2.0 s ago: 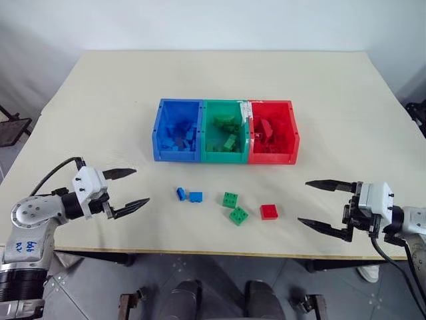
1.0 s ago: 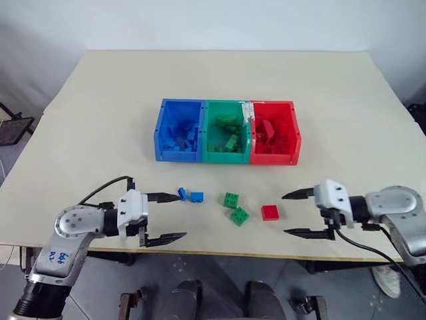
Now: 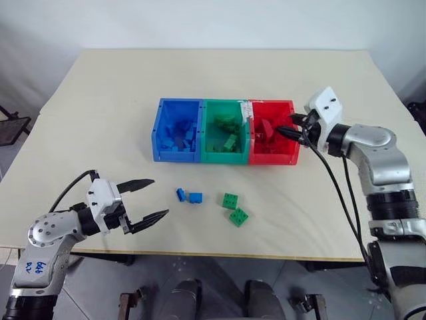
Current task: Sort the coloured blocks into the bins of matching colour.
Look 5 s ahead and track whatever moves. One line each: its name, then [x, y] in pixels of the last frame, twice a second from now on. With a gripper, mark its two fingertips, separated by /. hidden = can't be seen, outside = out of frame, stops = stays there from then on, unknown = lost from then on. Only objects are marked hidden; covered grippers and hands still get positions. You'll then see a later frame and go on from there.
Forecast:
red square block: [281, 124] [286, 145] [280, 145] [277, 145] [276, 145] [272, 145] hidden [272, 145] [265, 144] [268, 144] [270, 145]
green square block: [238, 217] [242, 217] [239, 214] [238, 212] [237, 207] [244, 157] [220, 139] [222, 139] [216, 139] [219, 139] [221, 139]
green square block: [230, 201] [234, 201] [230, 200] [227, 199] [225, 199] [219, 197] [218, 198] [219, 198] [214, 197] [212, 195] [210, 193]
wide blue block: [196, 198] [199, 197] [196, 198] [194, 198] [192, 198] [189, 199] stops
narrow blue block: [180, 195] [184, 194] [181, 194] [179, 194] [178, 195] [174, 196] stops
left gripper: [155, 181]/[169, 210] [166, 182]/[176, 212] [171, 183]/[180, 214] [167, 189]/[175, 220] [164, 191]/[170, 223] [161, 184]/[172, 214] [148, 185]/[164, 211] [163, 179]/[176, 207] [158, 182]/[169, 210] [147, 189]/[160, 217] [140, 193]/[153, 221]
right gripper: [288, 116]/[275, 129] [311, 142]/[294, 167] [294, 170]/[280, 194] [264, 187]/[253, 207] [242, 200]/[232, 213] [250, 154]/[239, 165] [230, 118]/[213, 131] [298, 160]/[282, 188] [271, 179]/[264, 209] [241, 185]/[236, 204] [216, 190]/[212, 202]

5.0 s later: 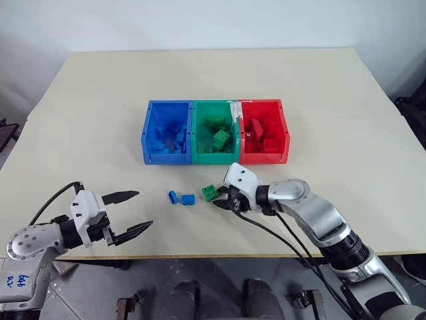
green square block: [210, 193] [205, 196] [201, 200] [205, 177] [216, 123] [206, 134] [211, 134] [214, 134] [218, 134] stops
wide blue block: [188, 199] [186, 200] [185, 201] [184, 201] [182, 201] [183, 201] [187, 199] [190, 198] [191, 184] [189, 147] [173, 120]
left gripper: [140, 193]/[153, 221] [140, 192]/[154, 220] [140, 191]/[154, 219] [143, 191]/[156, 219] [142, 185]/[158, 211] [123, 187]/[139, 212] [149, 187]/[157, 218] [188, 186]/[192, 214] [193, 176]/[197, 196] [185, 144]/[194, 156] [164, 119]/[175, 128]
right gripper: [216, 190]/[212, 202] [209, 191]/[207, 205] [202, 192]/[203, 207] [209, 171]/[204, 185] [221, 110]/[204, 129] [252, 165]/[248, 197] [276, 187]/[274, 223] [276, 186]/[270, 225] [274, 183]/[266, 222] [278, 172]/[264, 209] [289, 153]/[268, 183]

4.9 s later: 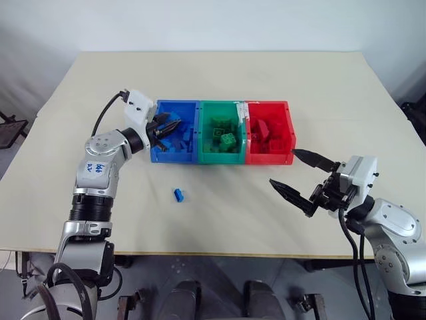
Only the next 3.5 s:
red square block: [276, 145] [275, 145] [274, 145] [274, 145] [274, 145] [277, 146] [278, 146] [265, 144]
green square block: [228, 141] [227, 141] [226, 141] [226, 141] [226, 141] [228, 141] [228, 141] [217, 141]
green square block: [218, 134] [218, 134] [217, 134] [216, 134] [217, 134] [219, 134] [219, 134] [208, 134]
wide blue block: [173, 119] [172, 127] [171, 135] [171, 137] [171, 137] [173, 136] [173, 136] [160, 139]
narrow blue block: [178, 195] [178, 195] [177, 195] [177, 195] [177, 197] [186, 172] [172, 106] [164, 132]
left gripper: [170, 113]/[181, 120] [140, 143]/[153, 158] [110, 174]/[125, 197] [168, 184]/[166, 213] [183, 192]/[178, 208] [186, 169]/[185, 177] [169, 105]/[178, 110] [139, 123]/[156, 141]
right gripper: [292, 150]/[269, 179] [279, 164]/[264, 197] [266, 178]/[260, 215] [276, 196]/[273, 233] [282, 202]/[279, 239] [281, 188]/[272, 221] [291, 155]/[270, 183] [285, 156]/[269, 187]

